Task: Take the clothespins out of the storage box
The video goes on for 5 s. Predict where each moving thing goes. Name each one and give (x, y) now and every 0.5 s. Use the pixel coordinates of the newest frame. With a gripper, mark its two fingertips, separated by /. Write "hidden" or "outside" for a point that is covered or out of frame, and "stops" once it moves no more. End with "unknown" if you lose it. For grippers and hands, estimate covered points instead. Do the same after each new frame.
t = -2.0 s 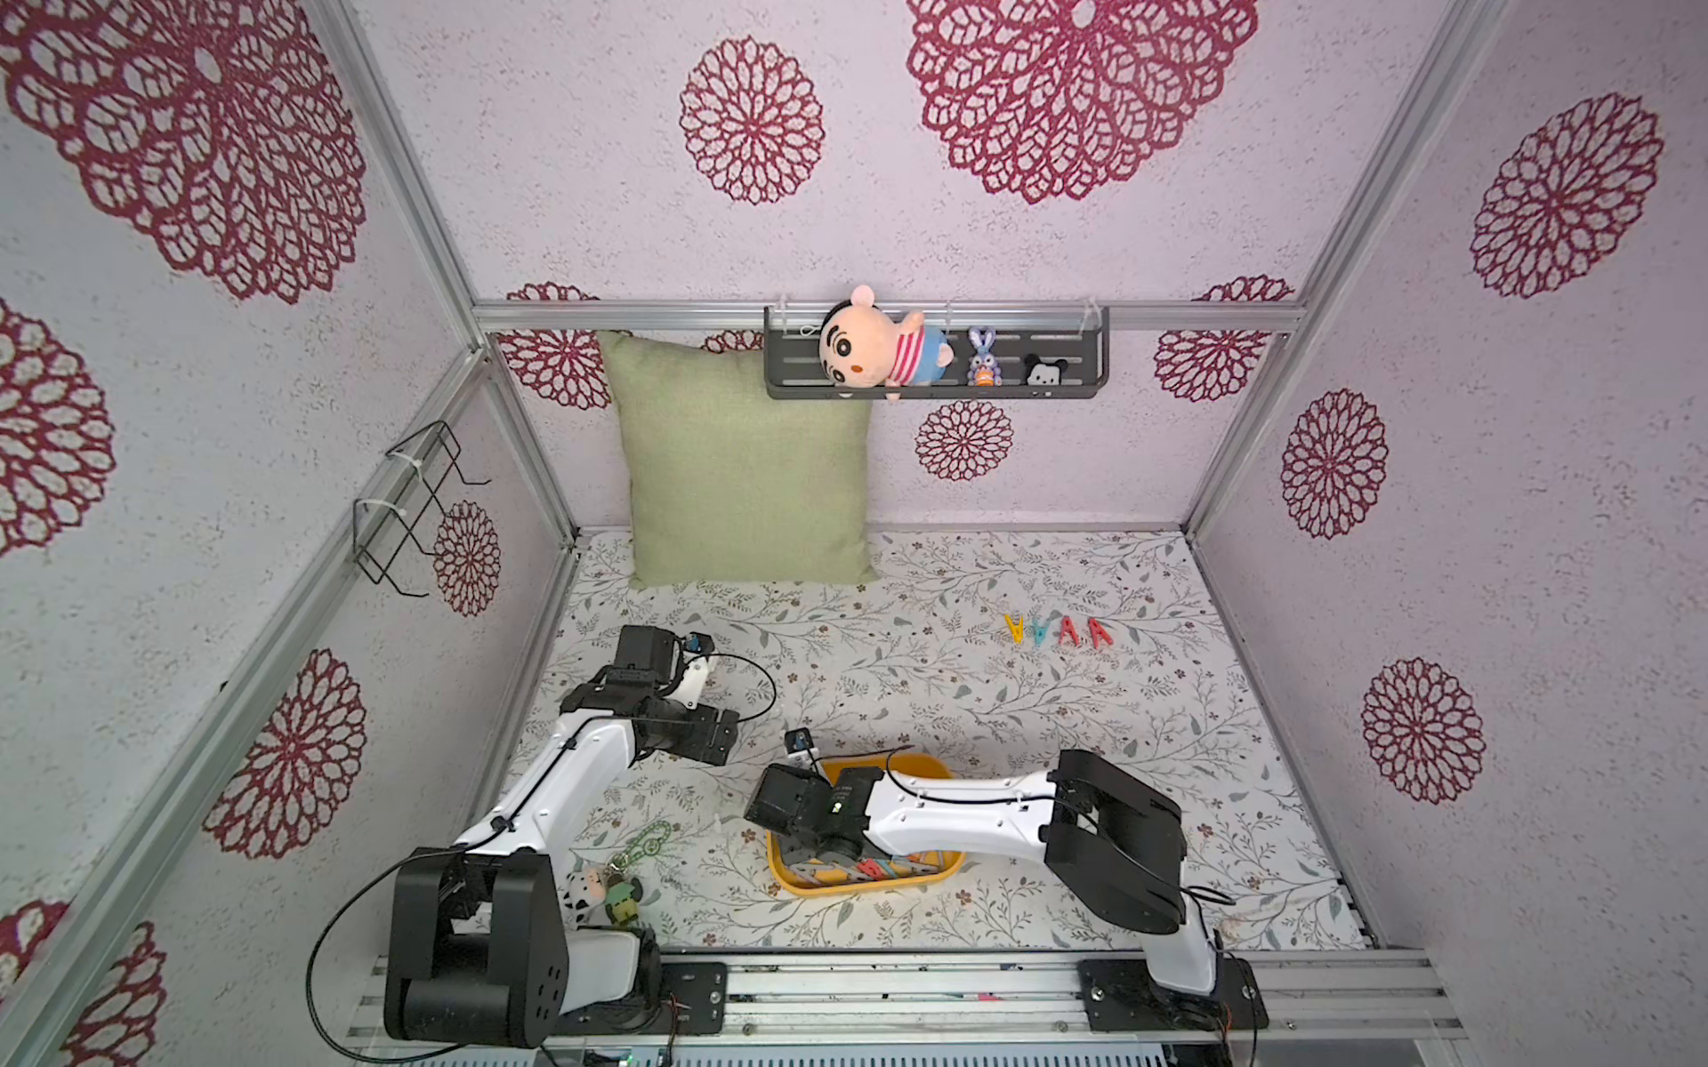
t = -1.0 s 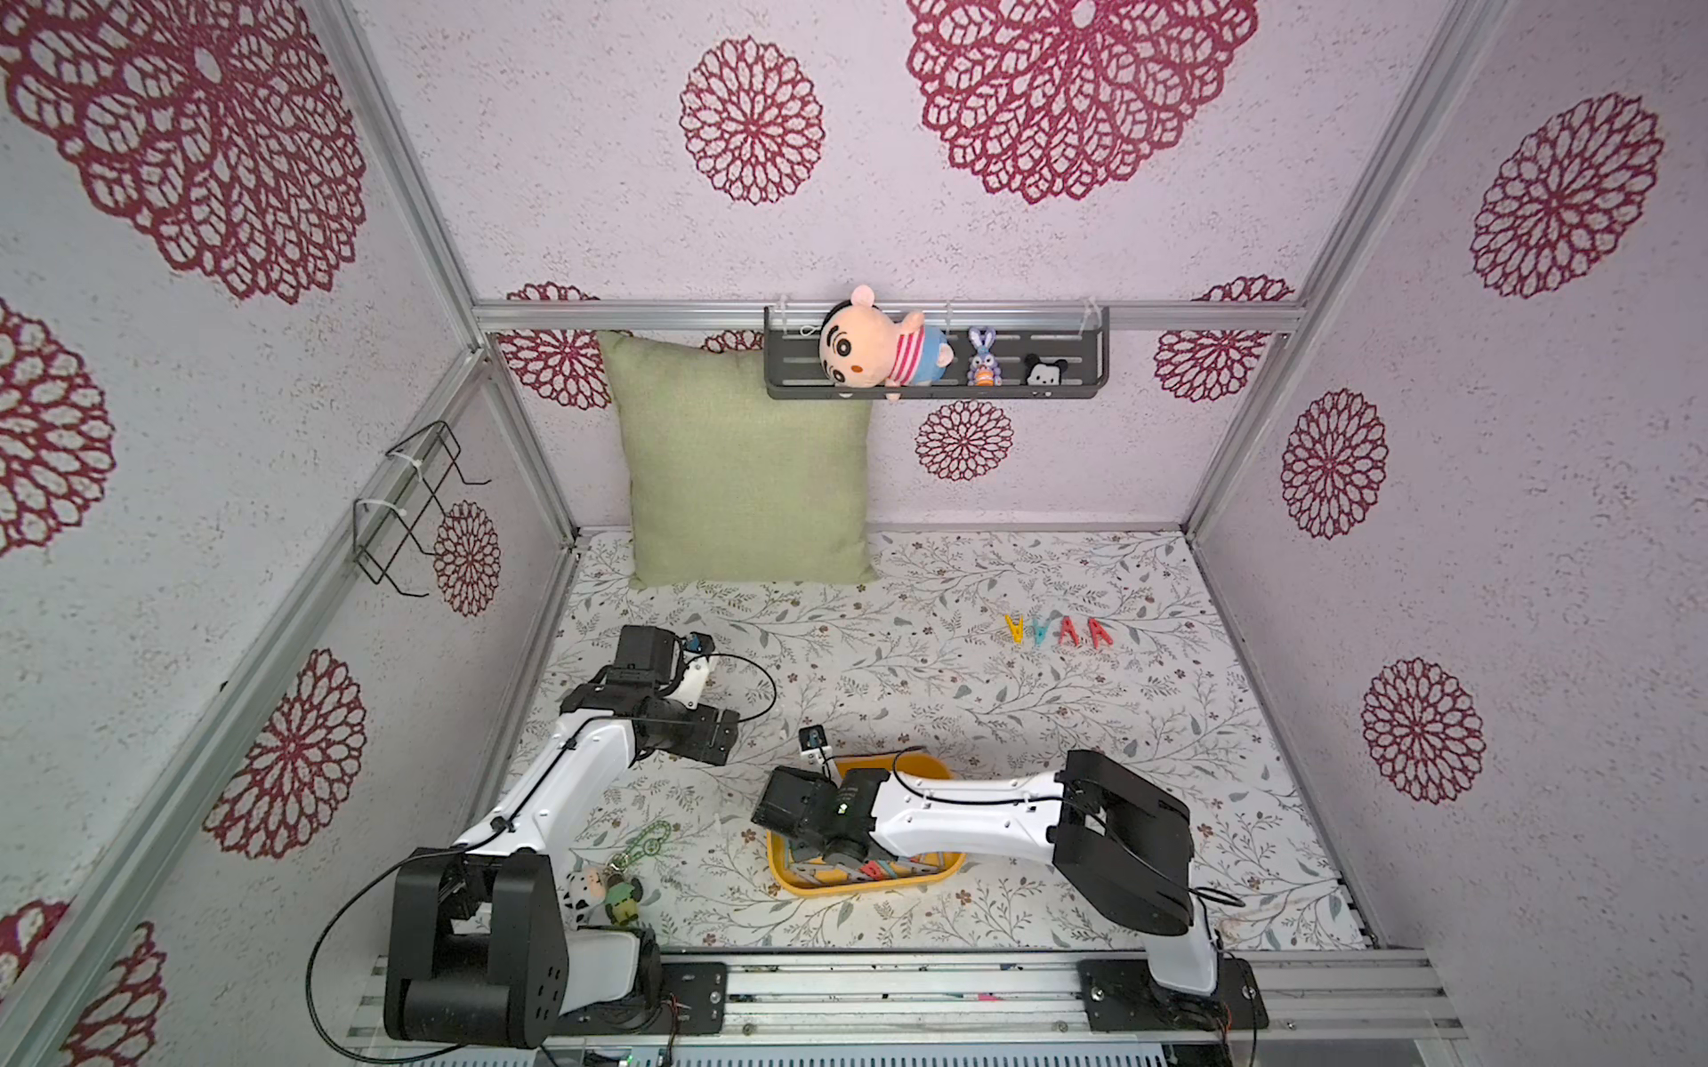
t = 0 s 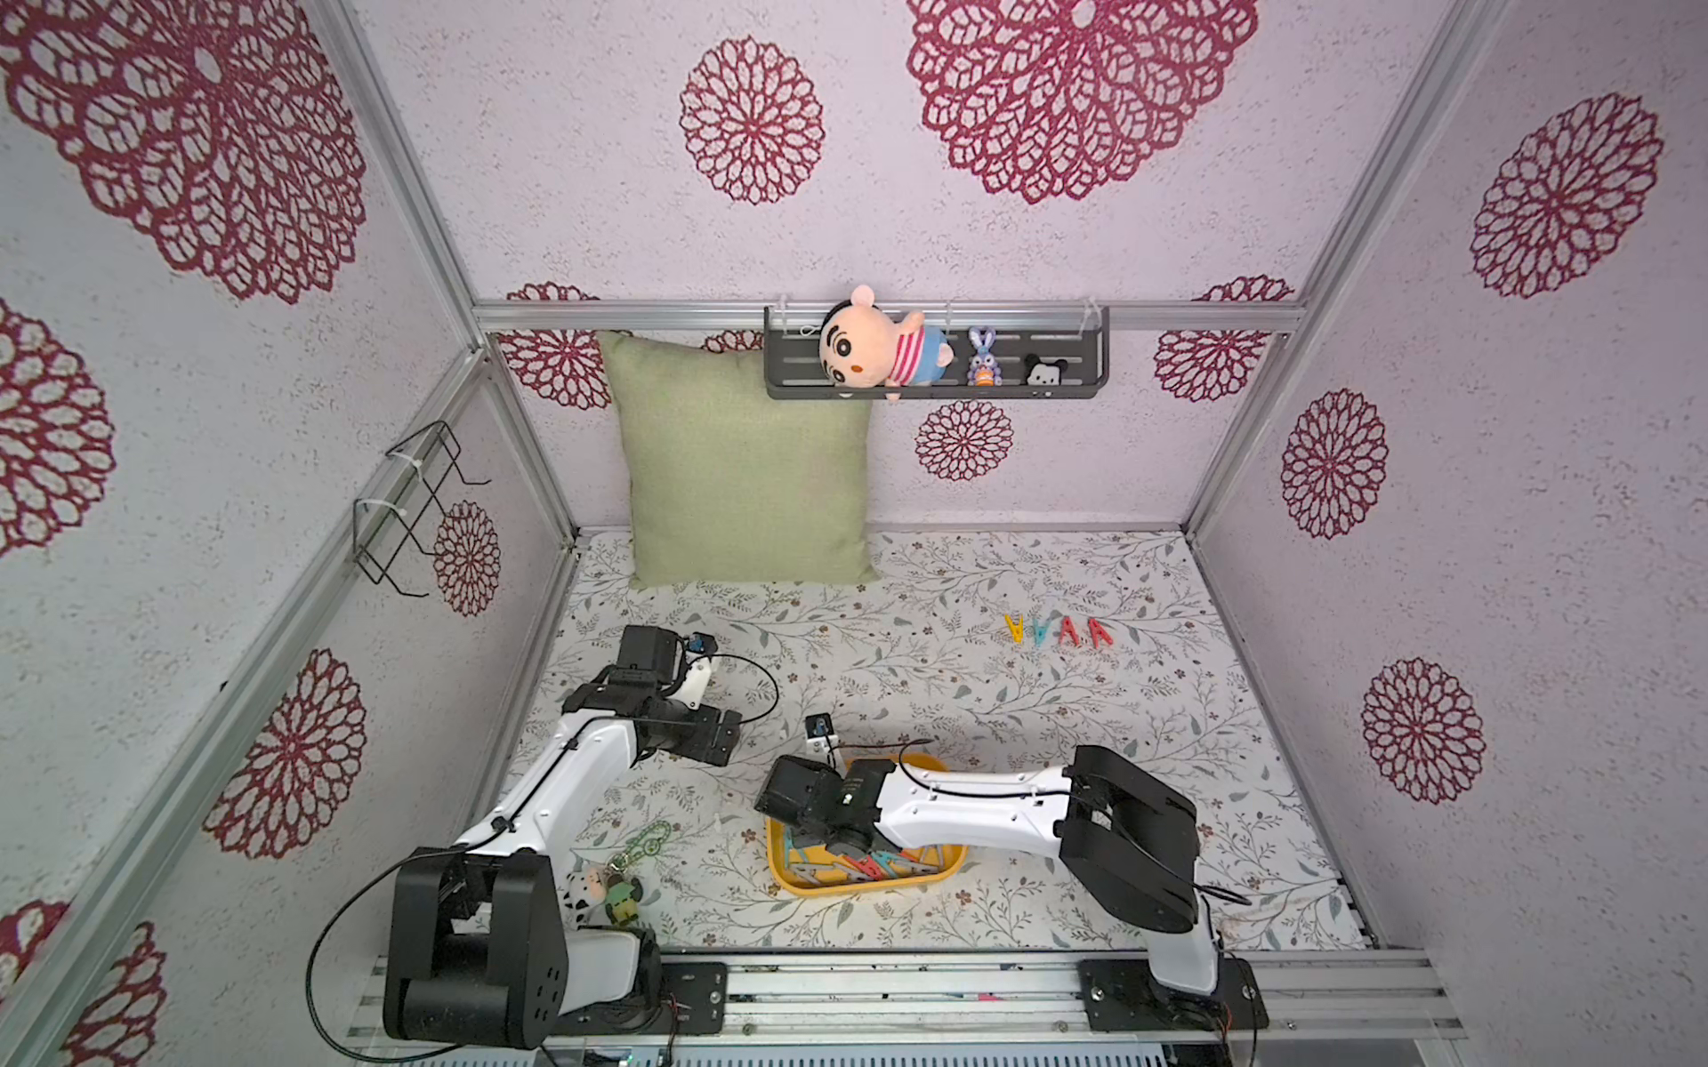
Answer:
robot's right gripper: (815, 804)/(829, 802) (817, 808)/(831, 806) (822, 810)/(830, 809) (827, 808)/(830, 808) (865, 712)/(868, 712) (1024, 644)/(1027, 644) (1029, 666)/(1032, 666) (1022, 664)/(1025, 664) (1023, 660)/(1025, 660) (1017, 658)/(1030, 660) (1014, 603)/(1032, 607)

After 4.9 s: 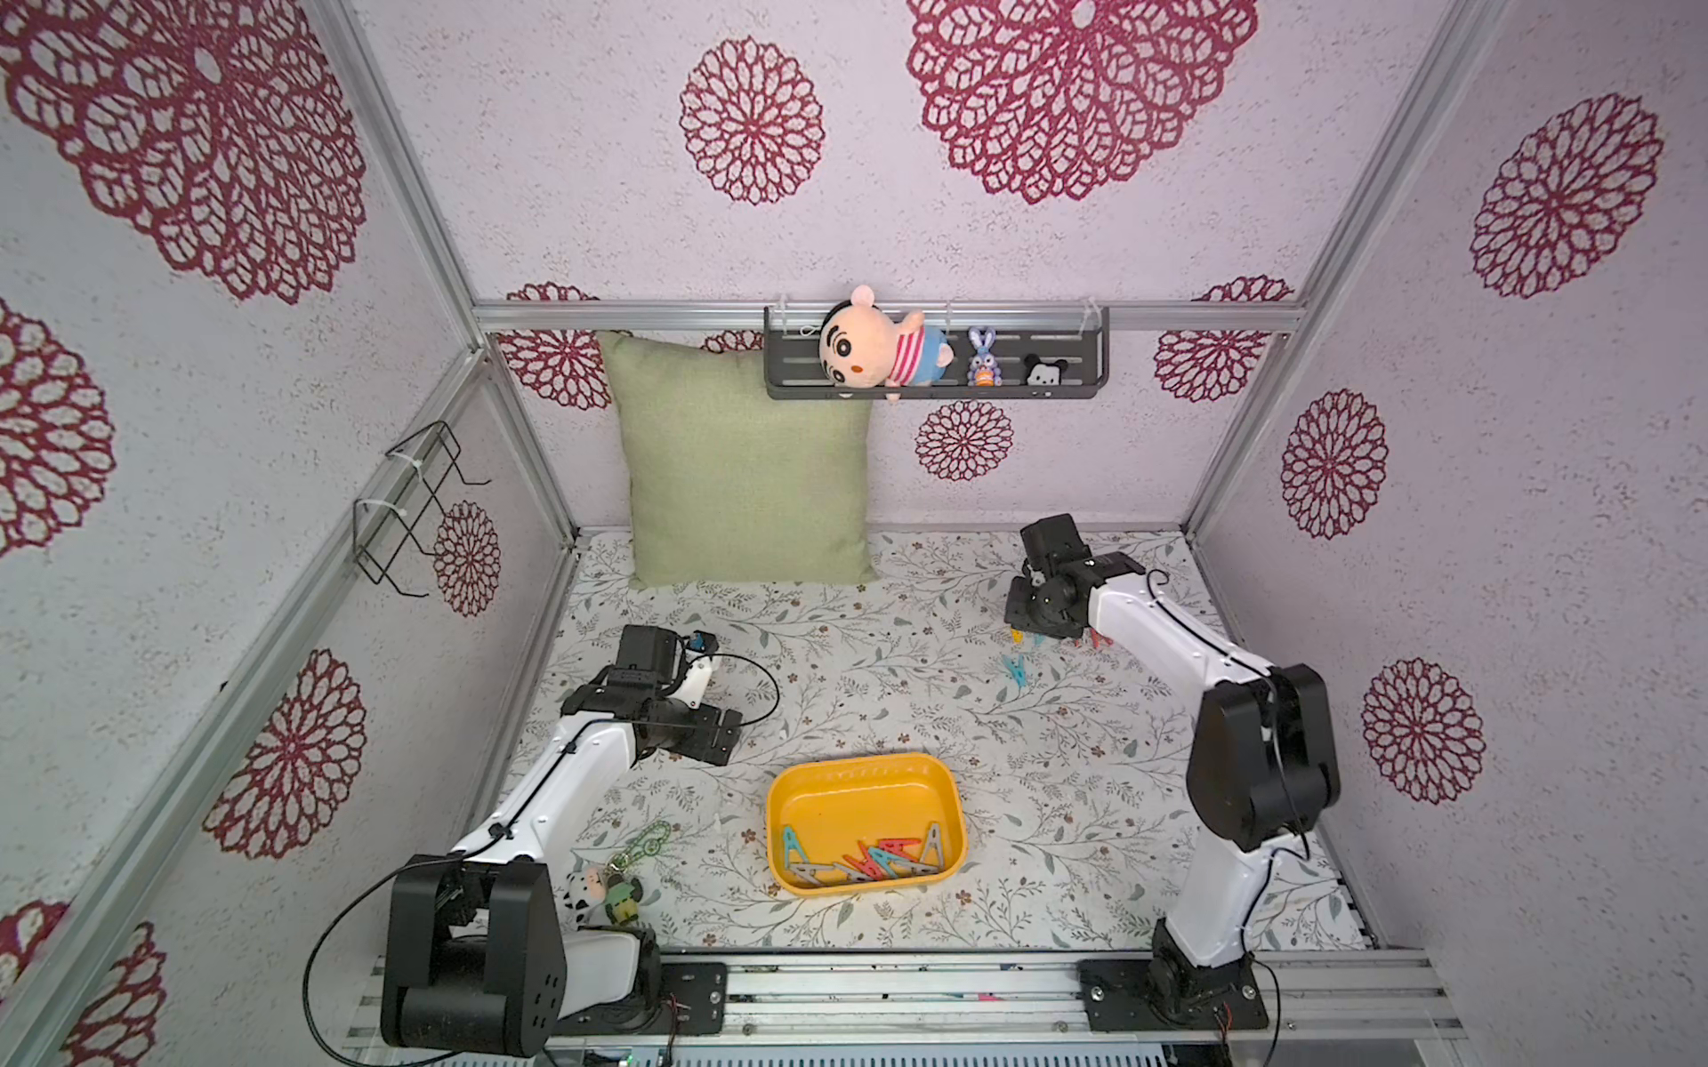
grey clothespin: (934, 843) (934, 843) hidden (934, 843) (936, 842) (943, 846) (947, 862) (938, 838) (915, 816) (909, 801) hidden
grey clothespin: (902, 867) (902, 867) (902, 867) (902, 867) (904, 866) (910, 868) (910, 883) hidden (890, 833) (881, 823) (875, 816)
robot's left gripper: (676, 718)/(737, 737) (686, 720)/(746, 740) (712, 726)/(765, 748) (747, 753)/(789, 789) (780, 771)/(800, 793) (796, 782)/(799, 785) (804, 790)/(806, 792) (804, 793)/(806, 795) (794, 771)/(796, 773) (778, 762)/(789, 774) (770, 724)/(802, 753)
robot's right gripper: (1018, 616)/(1037, 620) (886, 732)/(904, 727) (845, 828)/(863, 817) (891, 801)/(910, 794) (919, 768)/(938, 765) (918, 765)/(935, 762) (917, 768)/(934, 766) (918, 766)/(935, 764) (923, 771)/(940, 769) (916, 789)/(934, 787) (889, 798)/(907, 793)

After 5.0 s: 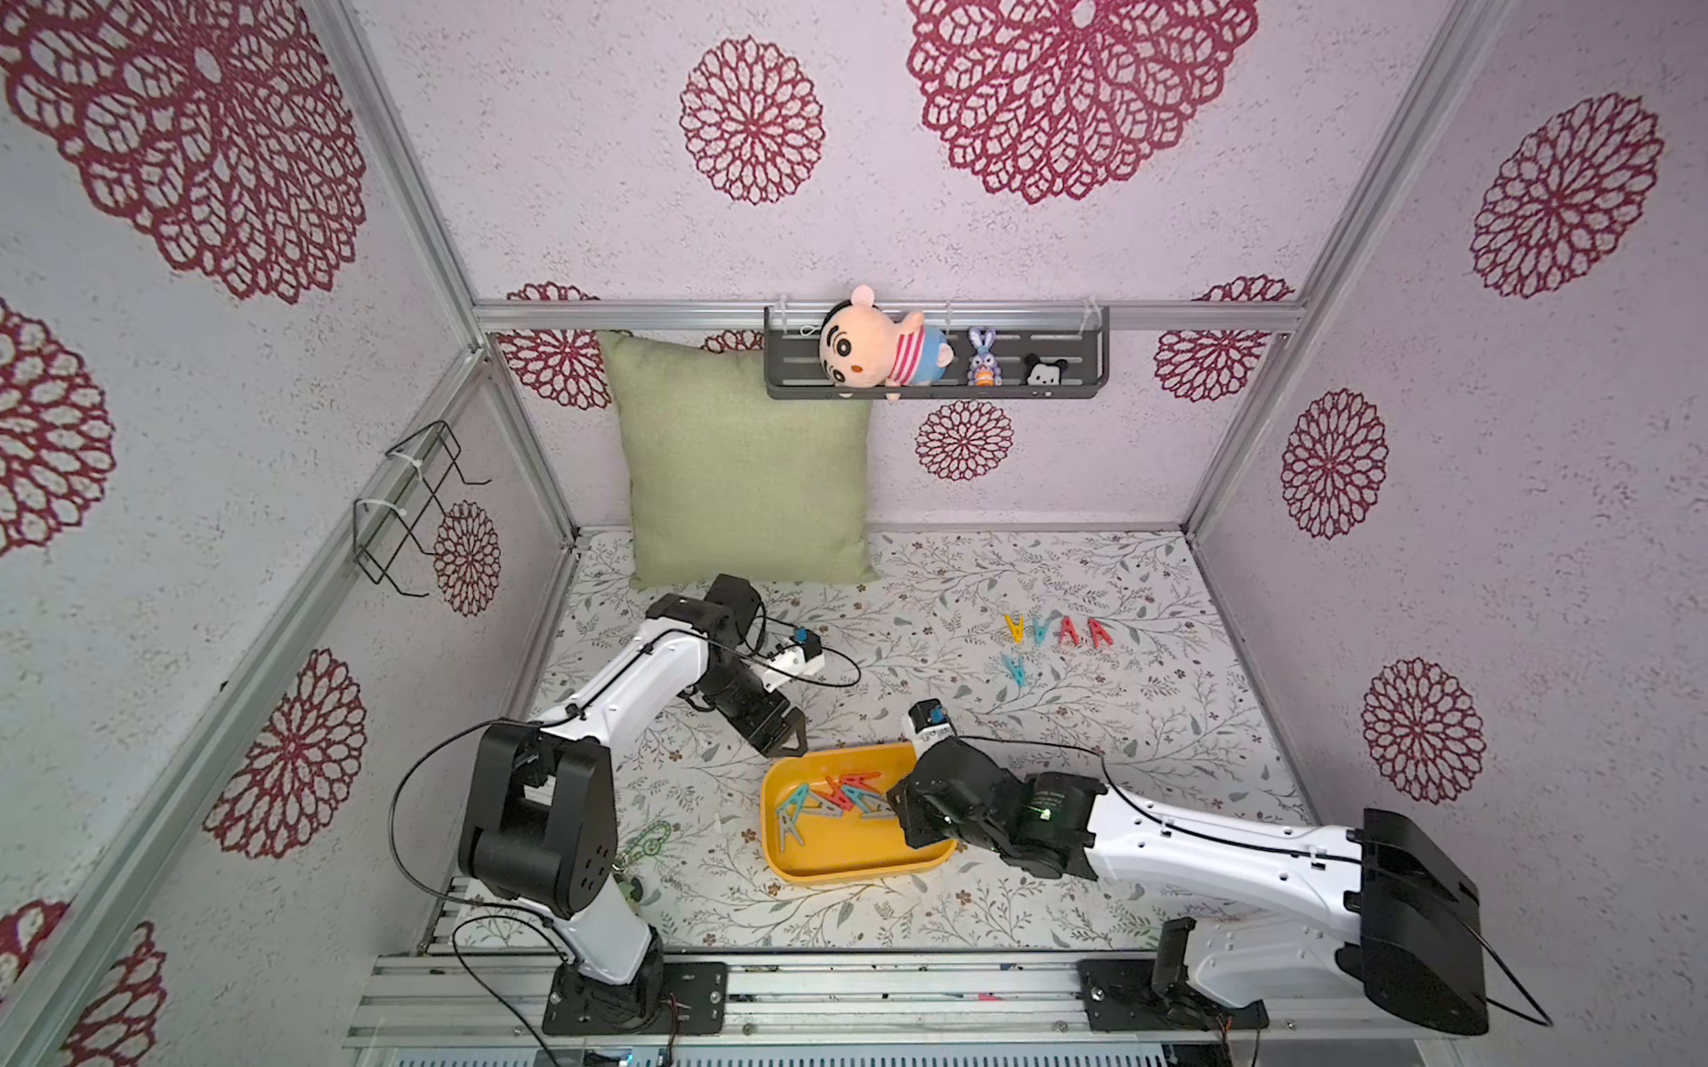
robot's left gripper: (770, 724)/(802, 753) (706, 703)/(756, 719) (693, 687)/(747, 700) stops

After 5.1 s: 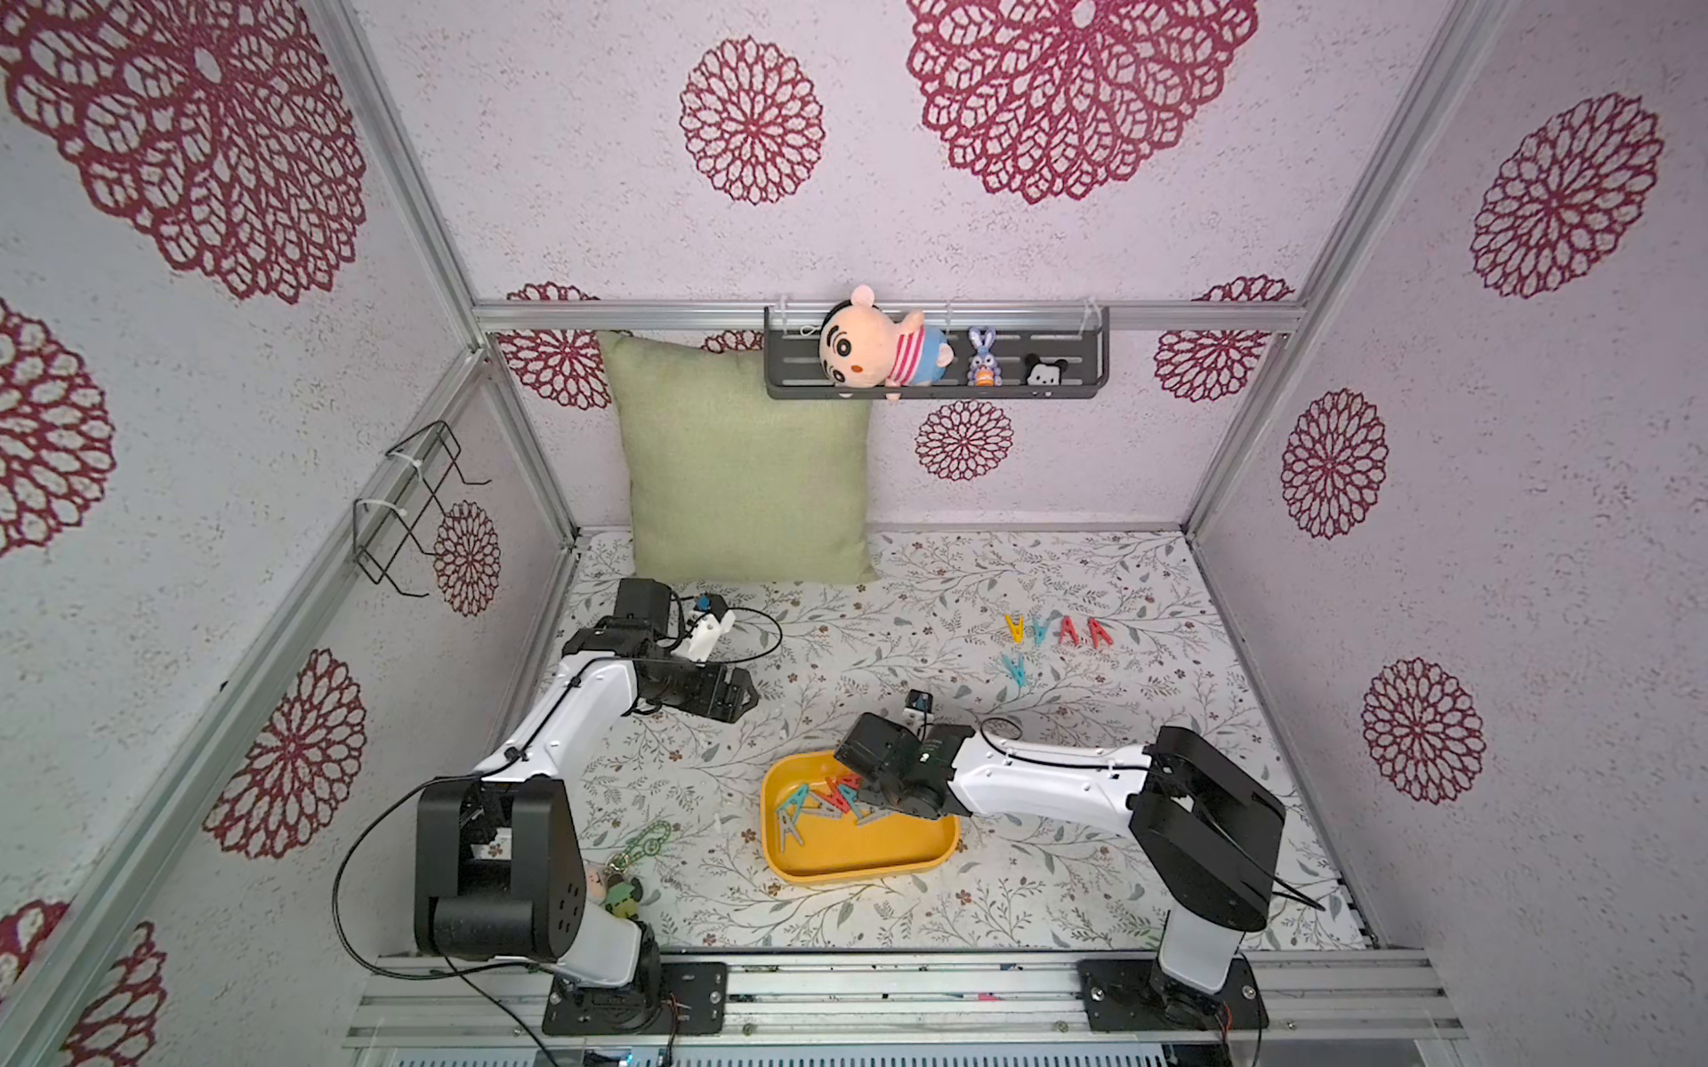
robot's right gripper: (880, 779)/(899, 784) (890, 791)/(910, 796) (899, 798)/(913, 801) (910, 799)/(912, 799) (894, 774)/(896, 775) (1015, 692)/(1018, 692) (1045, 689)/(1047, 689) (1041, 675)/(1043, 674) (1042, 678)/(1044, 678) (1041, 683)/(1052, 682) (1033, 640)/(1056, 638)

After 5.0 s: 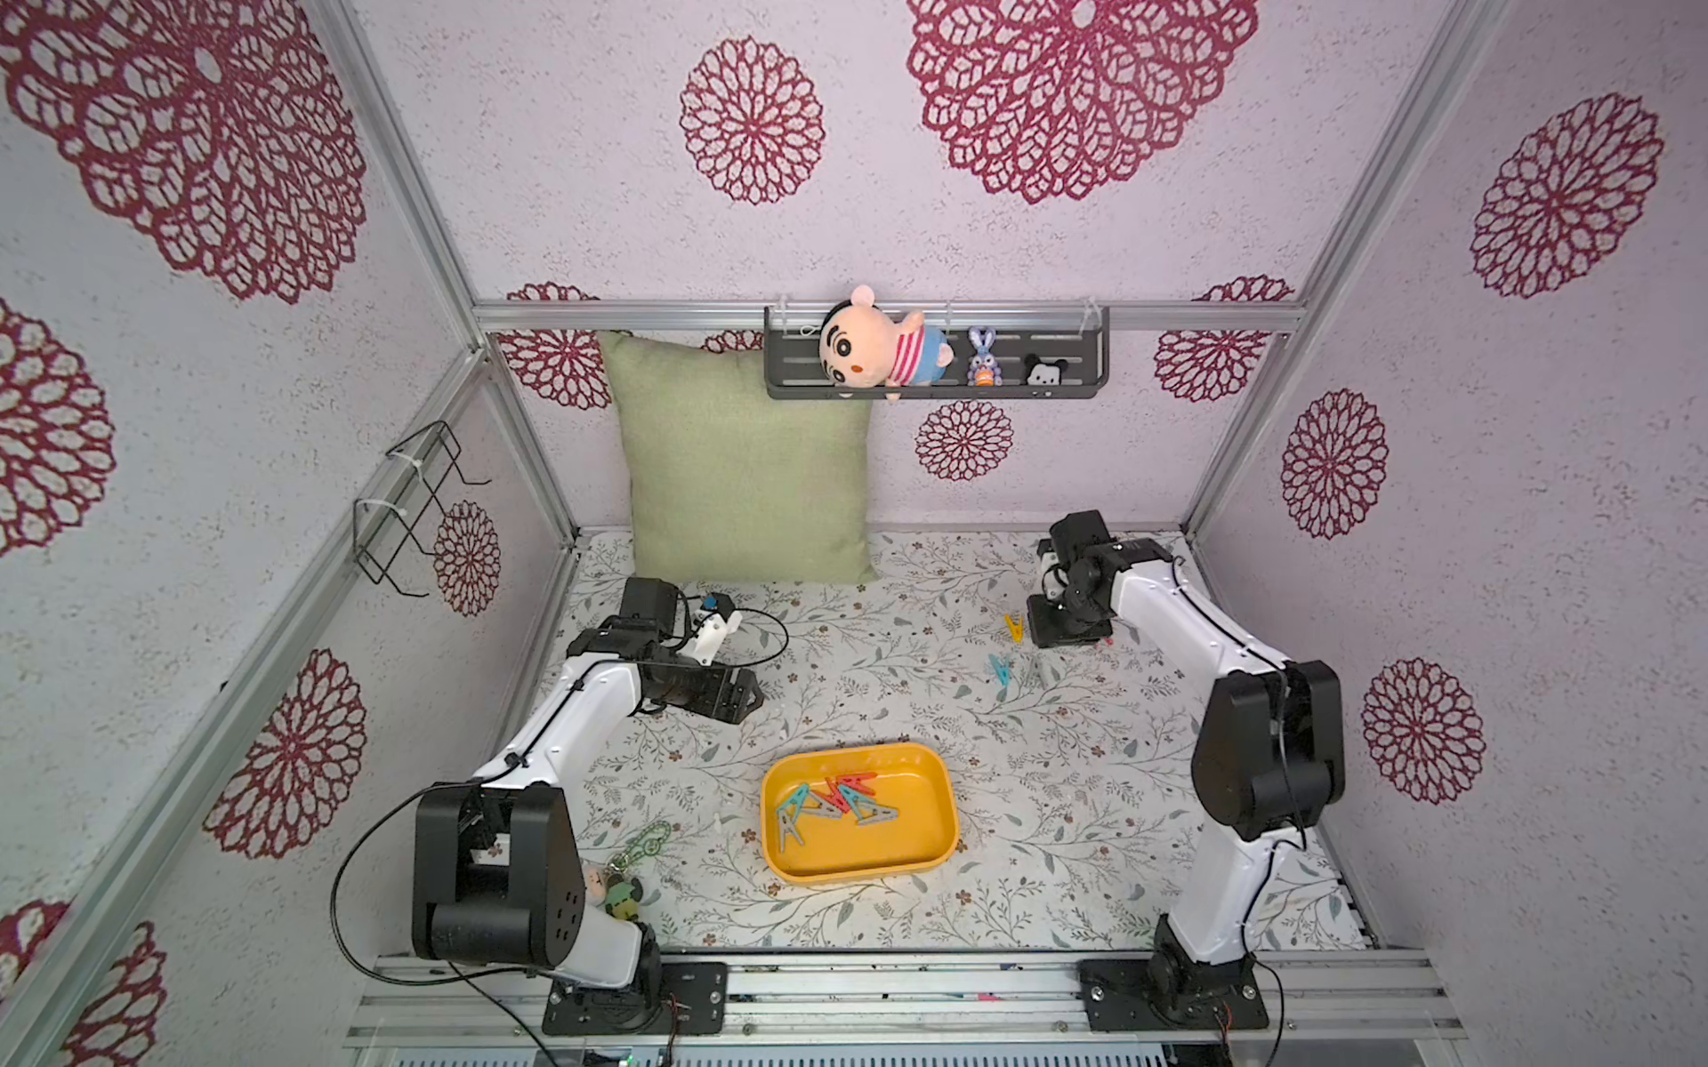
robot's right gripper: (1033, 640)/(1056, 638) (946, 660)/(969, 659) (949, 671)/(972, 672) (964, 667)/(986, 669) (976, 668)/(999, 670) (945, 650)/(970, 651) (877, 780)/(900, 768) (871, 816)/(892, 802) (869, 821)/(895, 801) stops

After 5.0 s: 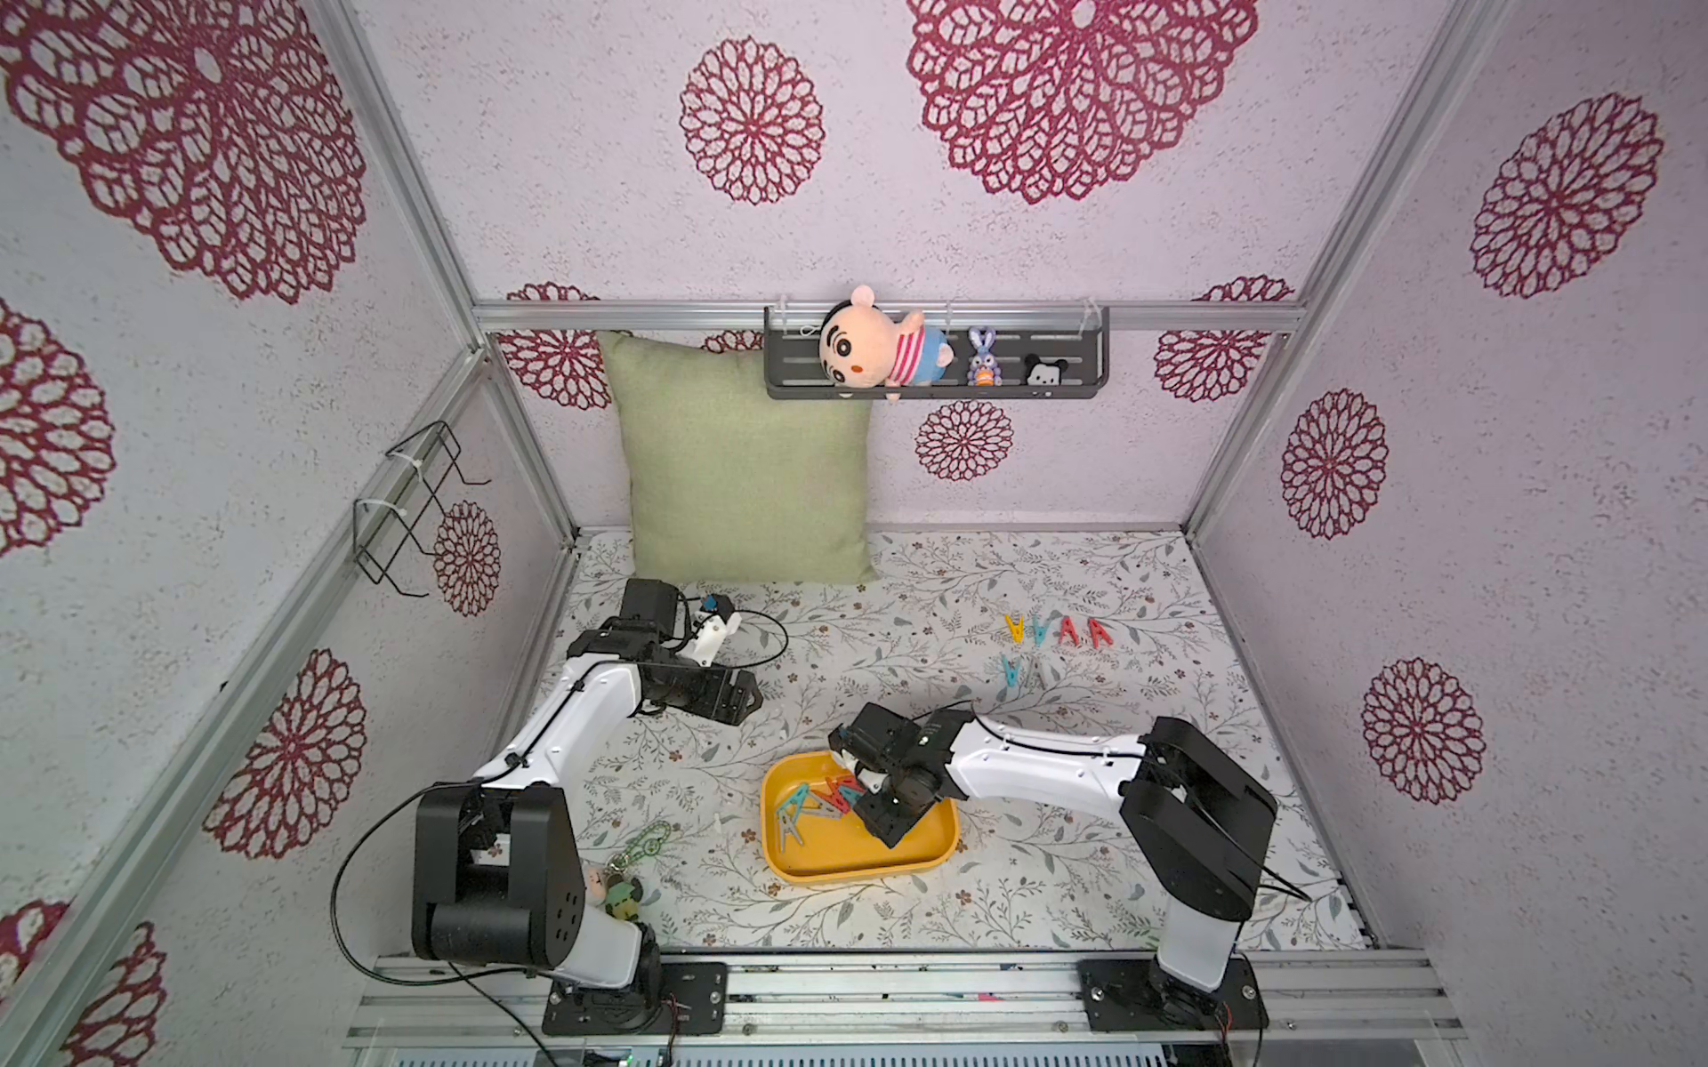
robot's right gripper: (871, 831)/(894, 807) (880, 823)/(891, 812) (881, 810)/(889, 803) (886, 801)/(893, 794) (942, 723)/(951, 721) (1069, 697)/(1079, 702) (1068, 689)/(1078, 695) (1073, 680)/(1085, 685) (1063, 685)/(1083, 690) (1069, 700)/(1091, 703) (1069, 709)/(1083, 711)

